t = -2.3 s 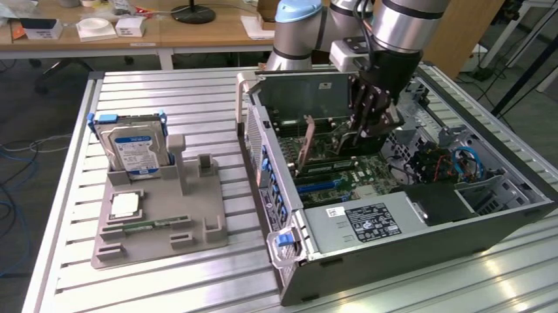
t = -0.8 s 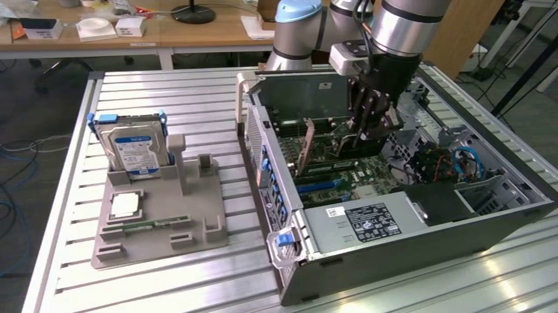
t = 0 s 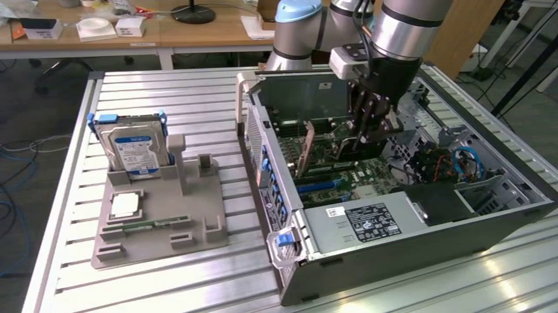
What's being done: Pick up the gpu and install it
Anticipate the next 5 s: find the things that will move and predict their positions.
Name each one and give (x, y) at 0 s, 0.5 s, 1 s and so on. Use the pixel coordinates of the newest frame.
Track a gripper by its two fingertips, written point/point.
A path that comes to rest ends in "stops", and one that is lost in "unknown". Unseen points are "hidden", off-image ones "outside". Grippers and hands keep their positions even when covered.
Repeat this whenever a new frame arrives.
graphics card with metal bracket: (343, 149) (340, 151) (338, 154) (335, 157) (333, 158) (330, 159) (329, 160) (328, 161) (327, 162) (326, 163) (324, 165)
gripper: (353, 143)/(357, 149) (352, 145)/(356, 152) (349, 149)/(353, 155) (345, 152)/(349, 158) (342, 154)/(346, 160) (340, 154)/(344, 160) (340, 154)/(343, 160) (339, 155)/(342, 161) (337, 157)/(340, 163) (334, 158)/(337, 165) (330, 160)/(334, 167)

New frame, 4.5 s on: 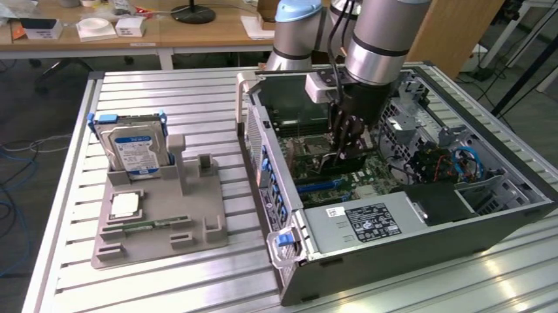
graphics card with metal bracket: (326, 163) (324, 165) (322, 166) (321, 168) (321, 168) (322, 169) (323, 169) (321, 170) stops
gripper: (334, 158)/(337, 165) (330, 160)/(334, 167) (328, 163)/(332, 169) (328, 163)/(331, 170) (328, 164)/(331, 170) (330, 163)/(334, 170) (330, 164)/(333, 170) (328, 164)/(332, 171) (327, 166)/(330, 172) stops

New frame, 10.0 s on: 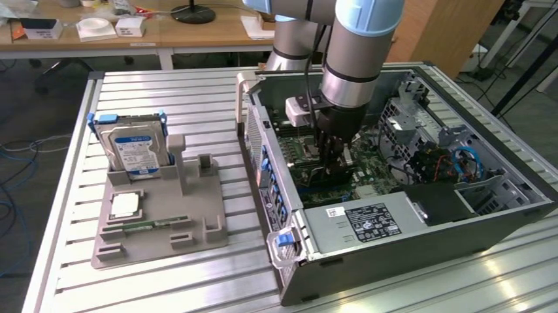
gripper: (321, 172)/(324, 179) (321, 172)/(324, 179) (321, 171)/(325, 180) (320, 165)/(328, 180) (322, 159)/(330, 174) (323, 159)/(330, 173) (325, 164)/(327, 169) stops

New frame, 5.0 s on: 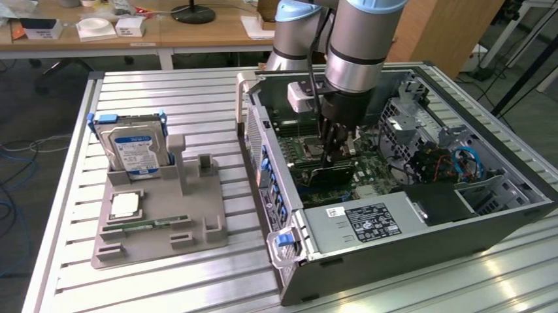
gripper: (326, 166)/(326, 166) (323, 167)/(323, 167) (322, 170)/(322, 170) (322, 168)/(322, 168) (319, 166)/(319, 166) (314, 166)/(314, 166) (311, 163)/(311, 163) (308, 161)/(308, 161) (306, 159)/(306, 159) (302, 158)/(302, 158) (295, 159)/(295, 159)

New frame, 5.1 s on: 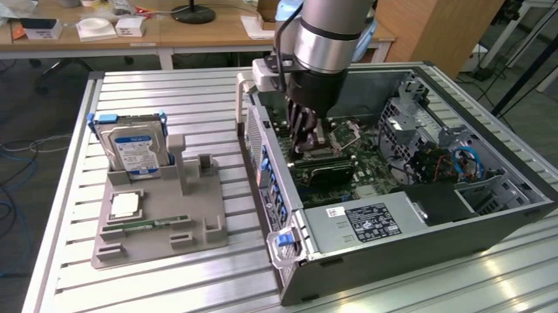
gripper: (294, 159)/(294, 159) (291, 160)/(291, 161) (288, 161)/(289, 161) (287, 161)/(288, 161) (286, 161)/(287, 161) stops

